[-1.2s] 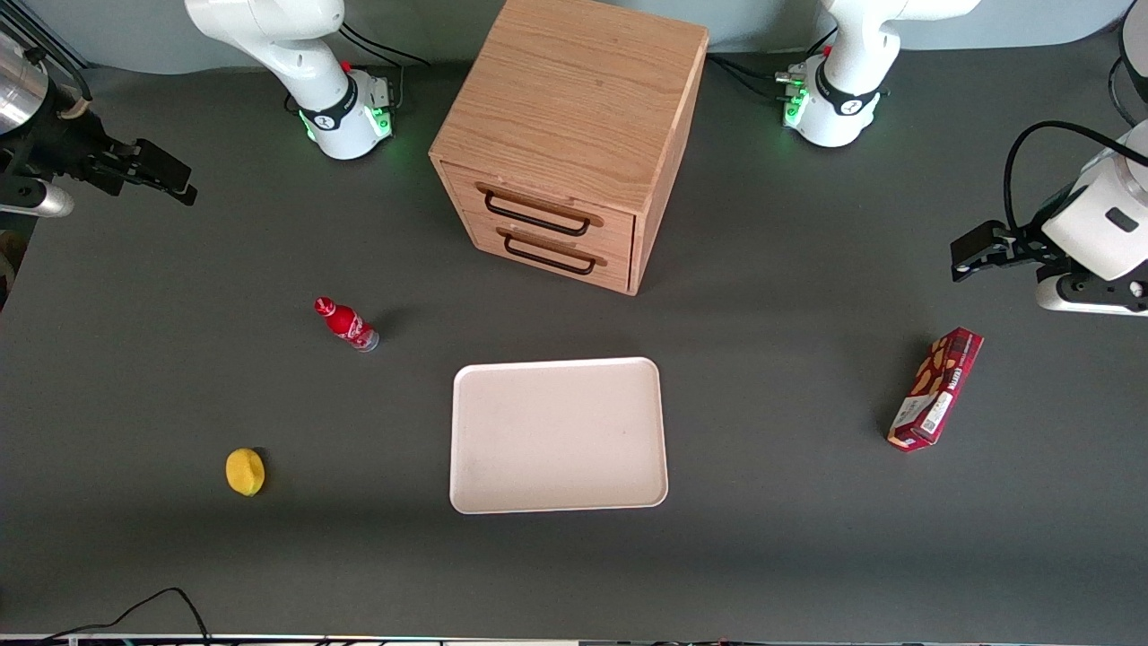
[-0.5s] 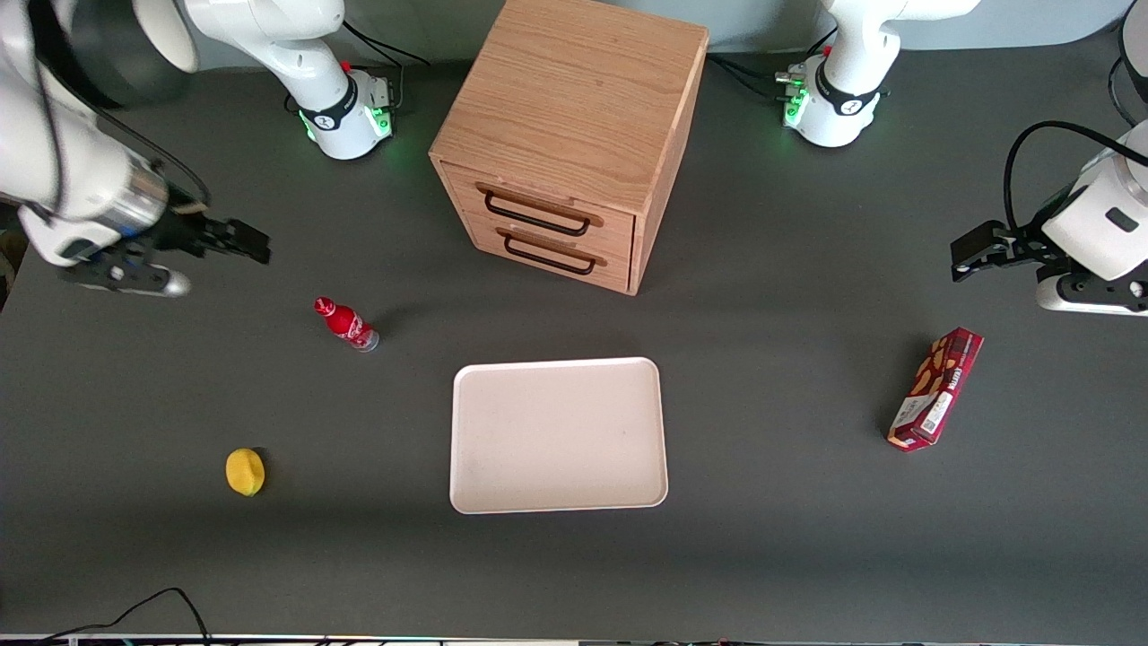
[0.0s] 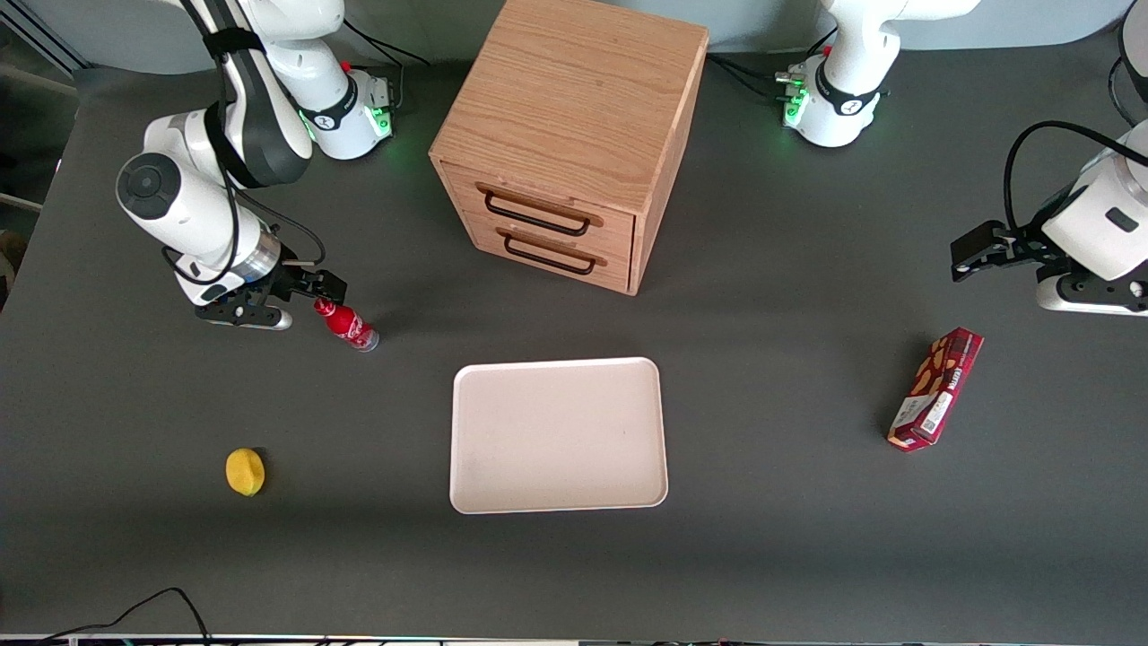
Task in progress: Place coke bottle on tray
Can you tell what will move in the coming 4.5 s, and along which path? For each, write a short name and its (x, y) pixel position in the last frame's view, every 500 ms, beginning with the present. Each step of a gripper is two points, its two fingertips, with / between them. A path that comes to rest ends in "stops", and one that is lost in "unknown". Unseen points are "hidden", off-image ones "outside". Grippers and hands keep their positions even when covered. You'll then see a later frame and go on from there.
red coke bottle: (348, 325) (341, 321) (334, 317) (349, 337) (396, 395) (443, 454) (459, 475) (466, 484) stops
left gripper: (339, 303)/(343, 284) (329, 303)/(334, 284) (320, 302)/(326, 284) (333, 327)/(340, 310) (382, 393)/(387, 376) (431, 459)/(435, 443) (440, 464)/(446, 449) (433, 446)/(440, 431) (291, 302)/(298, 282) (256, 257)/(260, 235)

